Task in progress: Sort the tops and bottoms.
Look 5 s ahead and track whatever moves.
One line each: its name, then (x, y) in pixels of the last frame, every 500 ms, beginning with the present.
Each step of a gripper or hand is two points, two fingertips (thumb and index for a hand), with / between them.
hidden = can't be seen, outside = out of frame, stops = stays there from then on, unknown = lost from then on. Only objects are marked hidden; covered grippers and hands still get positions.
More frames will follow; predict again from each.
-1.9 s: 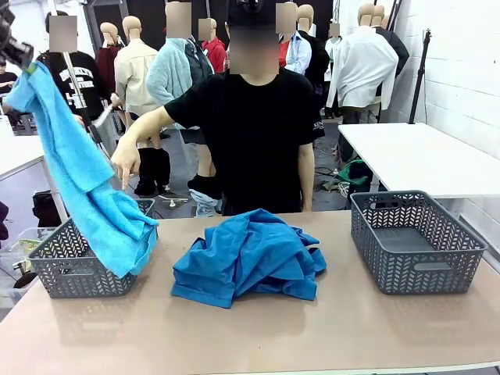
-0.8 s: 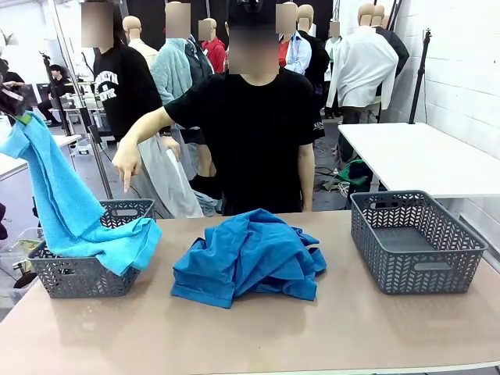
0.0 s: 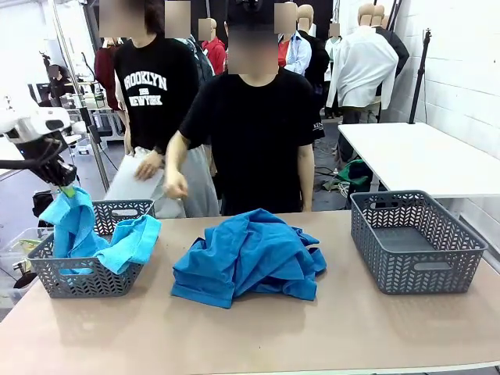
light blue towel: (100, 238) (102, 245) (108, 249) stops
robot's left gripper: (70, 195)/(69, 194) (81, 217)/(79, 217) (82, 209)/(70, 206) (69, 179)/(46, 172) (55, 161)/(28, 152) (56, 162)/(29, 153) (34, 147)/(4, 140) outside outside stops
robot's right gripper: outside outside outside outside outside outside outside (435, 58)/(395, 68) (309, 108)/(284, 123) (313, 150)/(291, 170) (308, 139)/(285, 159)

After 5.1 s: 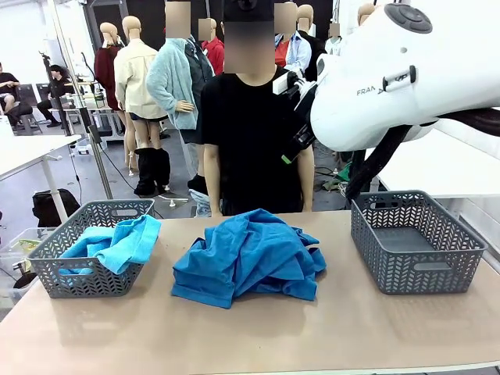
blue shirt: (243, 257) (243, 257) (243, 257) (243, 257) (243, 257) (243, 257) (243, 257) (244, 253) (250, 237) (242, 183) (244, 139)
robot's right gripper: (306, 140)/(284, 160) (271, 171)/(256, 188) (262, 191)/(253, 206) (257, 200)/(249, 215) (257, 207)/(249, 219) (255, 212)/(250, 221) (253, 217)/(251, 220) (253, 210)/(252, 211) (252, 155)/(252, 156) (245, 81)/(245, 82) outside

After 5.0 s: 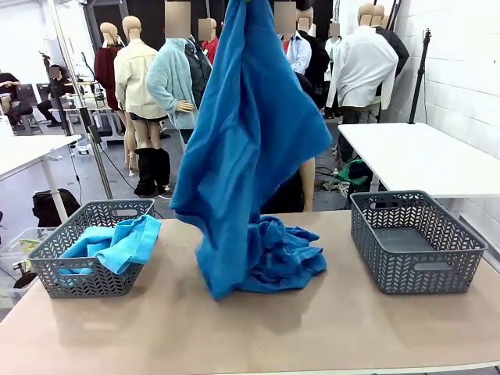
blue shirt: (244, 139) (249, 127) (255, 116) (260, 108) (262, 108) (264, 108) (262, 108) (263, 108) (262, 108) (262, 108) (214, 95)
hand on the left: outside outside outside outside outside (104, 173)/(108, 187) (102, 175)/(106, 189) (98, 180)/(103, 195) (98, 182)/(103, 196) (105, 177)/(109, 191) (112, 170)/(115, 184)

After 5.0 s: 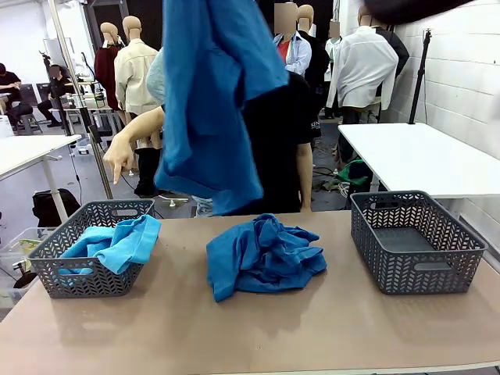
blue shirt: (214, 95) (143, 107) (135, 109) (164, 102) (139, 110) (143, 100) (86, 109) (101, 142) (100, 149) (98, 163) (102, 195)
robot's right gripper: outside outside outside outside outside outside outside (75, 14)/(73, 13) (68, 7)/(66, 7) (71, 21)/(69, 20) (71, 99)/(70, 98)

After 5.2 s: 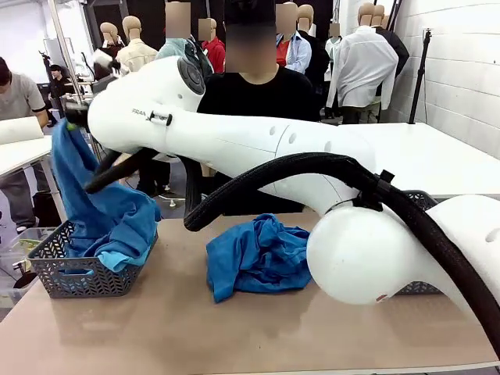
blue shirt: (103, 208) (107, 217) (109, 225) (109, 234) stops
robot's left gripper: outside outside outside outside outside outside outside outside outside outside (28, 115)/outside
robot's right gripper: (76, 131)/(74, 130) (100, 159)/(98, 159) (96, 158)/(94, 158) (112, 220)/(111, 220) (116, 231)/(113, 230) (124, 227)/(101, 221) (135, 195)/(100, 190) (169, 162)/(133, 169) (176, 160)/(141, 168) (177, 159)/(141, 168) (244, 116)/(211, 127)

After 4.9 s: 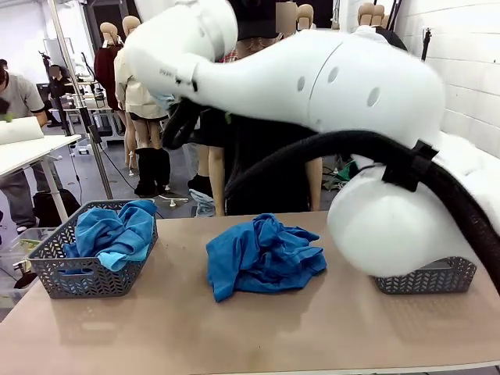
robot's left gripper: (10, 119)/outside (89, 139)/(62, 125) (93, 148)/(67, 134) (97, 149)/(71, 135) (124, 162)/(102, 145) (179, 189)/(164, 168) (180, 191)/(165, 170) (229, 216)/(216, 194) (245, 224)/(234, 202) (249, 238)/(238, 216) (252, 243)/(242, 222)
robot's right gripper: (228, 123)/(195, 133) (279, 116)/(244, 123) (280, 118)/(245, 122) (304, 109)/(268, 116) (393, 93)/(353, 101) (436, 137)/(390, 138) (439, 129)/(393, 130) outside/(461, 157) outside/(463, 172) outside/(465, 170) outside/(465, 170)

